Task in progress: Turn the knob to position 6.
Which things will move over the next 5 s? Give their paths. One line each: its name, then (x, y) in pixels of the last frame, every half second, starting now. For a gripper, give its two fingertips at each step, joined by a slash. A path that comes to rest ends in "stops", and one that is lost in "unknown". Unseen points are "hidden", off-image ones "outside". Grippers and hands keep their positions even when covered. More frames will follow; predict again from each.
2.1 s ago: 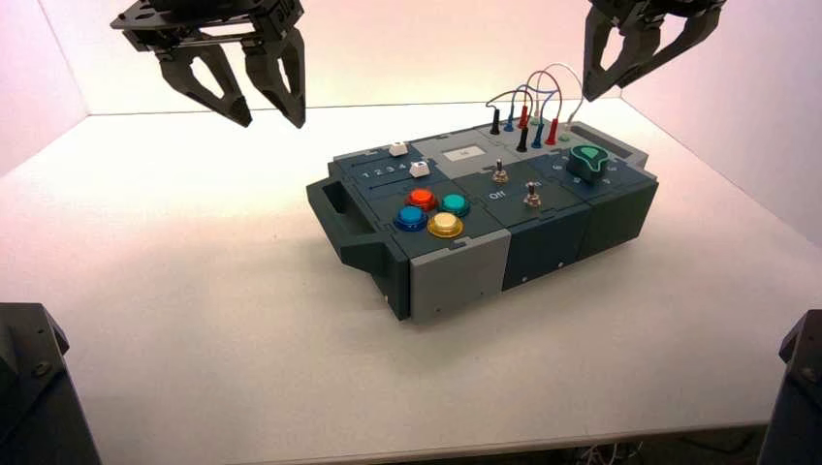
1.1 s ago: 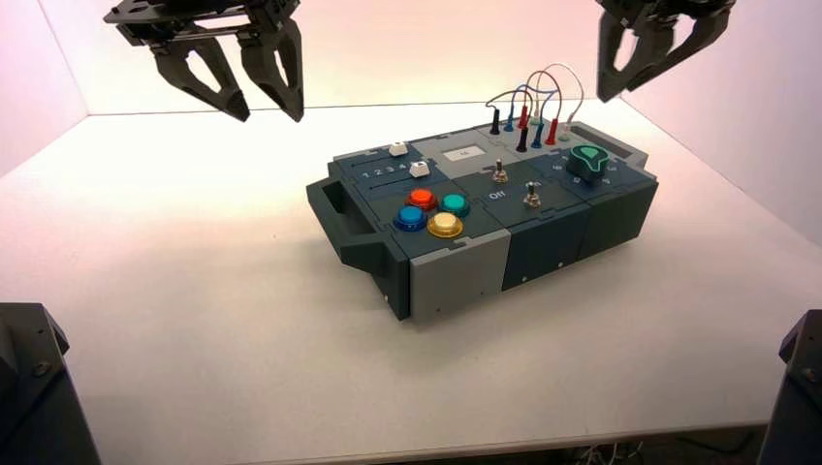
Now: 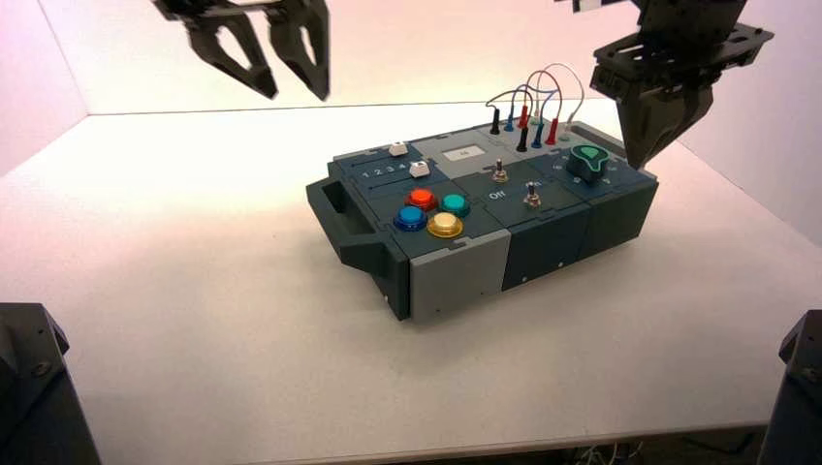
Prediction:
robot's left gripper: (250, 87)/(340, 92) (273, 94)/(359, 102) (274, 92)/(360, 101) stops
robot's right gripper: (636, 158)/(637, 158) (626, 167)/(627, 167) (612, 171)/(613, 171) (609, 170)/(611, 169) (604, 175)/(605, 174) (598, 178)/(599, 177) (592, 178)/(593, 177) (584, 175)/(585, 175) (581, 173)/(583, 172) (576, 166)/(578, 166) (572, 166)/(574, 166)

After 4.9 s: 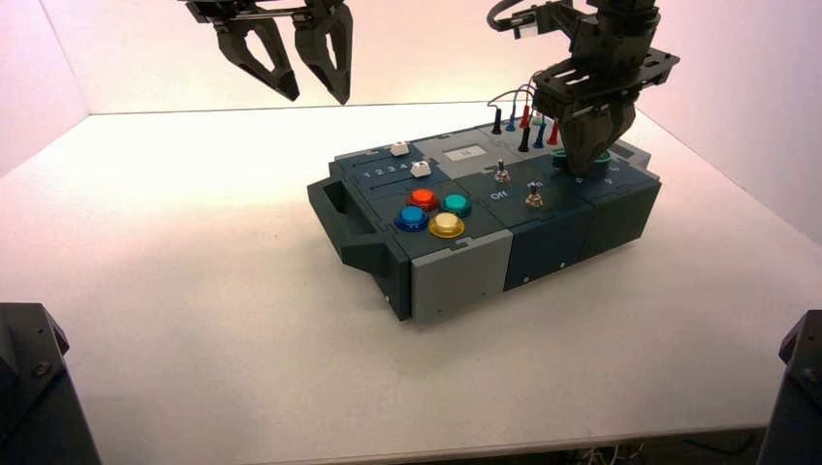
robot's right gripper: (573, 166)/(574, 166) (568, 165)/(569, 164) (566, 154)/(567, 154) (563, 158)/(564, 158) (563, 163)/(564, 163) (559, 158)/(560, 158) (549, 164)/(551, 163) (528, 174)/(558, 157) (528, 160)/(590, 125) (575, 135)/(646, 99) (621, 102)/(714, 69)

